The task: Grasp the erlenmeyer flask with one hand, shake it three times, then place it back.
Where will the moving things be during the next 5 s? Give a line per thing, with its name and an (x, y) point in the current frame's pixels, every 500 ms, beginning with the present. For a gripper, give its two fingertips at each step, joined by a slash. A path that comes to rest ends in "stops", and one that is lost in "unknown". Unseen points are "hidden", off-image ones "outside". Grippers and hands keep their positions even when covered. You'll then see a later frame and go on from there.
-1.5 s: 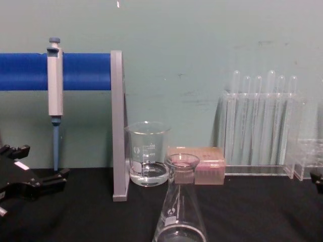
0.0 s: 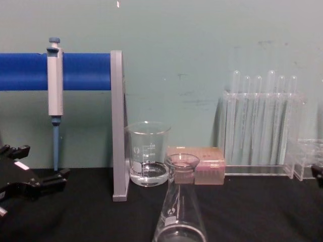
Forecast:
robot's right gripper: (317, 168)/outside (318, 133)/outside (305, 119)/outside (271, 137)/(302, 119) (237, 158)/(267, 138) (209, 177)/(239, 156) (185, 186)/(215, 164) (168, 189)/(198, 166) (158, 186)/(187, 164) (151, 189)/(181, 166) (150, 189)/(180, 166)

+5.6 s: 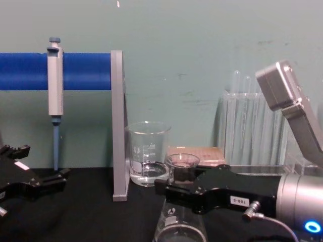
glass erlenmeyer flask: (180, 215) (183, 209) (189, 177) (200, 141) (211, 123) (215, 120) (216, 122) (208, 124) (187, 128) (165, 133) (155, 139)
robot's right gripper: (157, 183)/(174, 170) (160, 180)/(174, 170) (168, 142)/(182, 135) (184, 98)/(200, 92) (195, 80)/(212, 75) (199, 79)/(215, 74) (200, 82)/(216, 77) (196, 83)/(212, 78) (169, 84)/(184, 78) (135, 91)/(149, 82) (106, 112)/(120, 99)

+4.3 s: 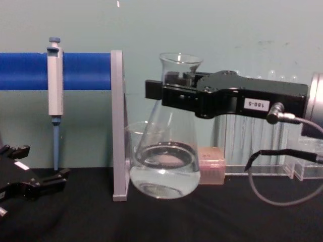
glass erlenmeyer flask: (169, 131) (159, 137) (150, 143) (140, 148) (185, 124) (224, 120) (246, 122) (235, 123) (199, 125) (168, 137) (152, 154)
robot's right gripper: (148, 86)/(163, 78) (116, 103)/(130, 91) (100, 118)/(114, 104) (115, 99)/(130, 88) (167, 80)/(183, 74) (209, 82)/(226, 77) (236, 86)/(254, 82) (223, 86)/(241, 82) (184, 85)/(201, 80) (149, 92)/(164, 84) (129, 107)/(143, 96)

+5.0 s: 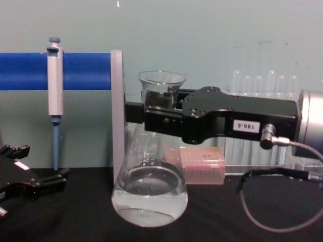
glass erlenmeyer flask: (152, 154) (163, 146) (174, 137) (200, 130) (231, 127) (249, 128) (254, 129) (244, 128) (225, 131) (204, 138) (186, 147)
robot's right gripper: (129, 107)/(143, 96) (121, 116)/(134, 103) (141, 99)/(155, 90) (188, 87)/(205, 82) (218, 89)/(235, 85) (237, 92)/(255, 89) (245, 93)/(263, 89) (231, 92)/(248, 88) (211, 91)/(228, 86) (185, 97)/(200, 90) (169, 108)/(183, 101)

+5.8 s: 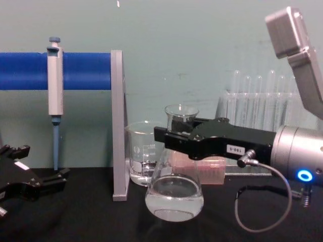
glass erlenmeyer flask: (176, 167) (176, 177) (176, 184) (175, 190) (175, 193) (176, 196) stops
robot's right gripper: (158, 129)/(172, 122) (158, 141)/(172, 133) (158, 149)/(171, 142) (157, 155)/(170, 148) (155, 158)/(169, 151) (157, 162)/(170, 154) (157, 162)/(171, 154) (151, 165)/(176, 151) (150, 167)/(179, 151) (171, 167)/(200, 150) (209, 162)/(239, 145)

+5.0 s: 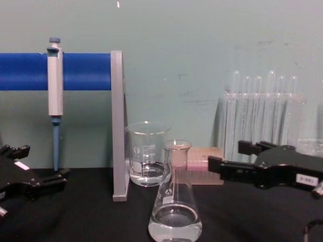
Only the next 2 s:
robot's right gripper: (209, 162)/(239, 145) (246, 138)/(282, 128) (256, 158)/(294, 150) (257, 173)/(295, 164) (256, 173)/(294, 163)

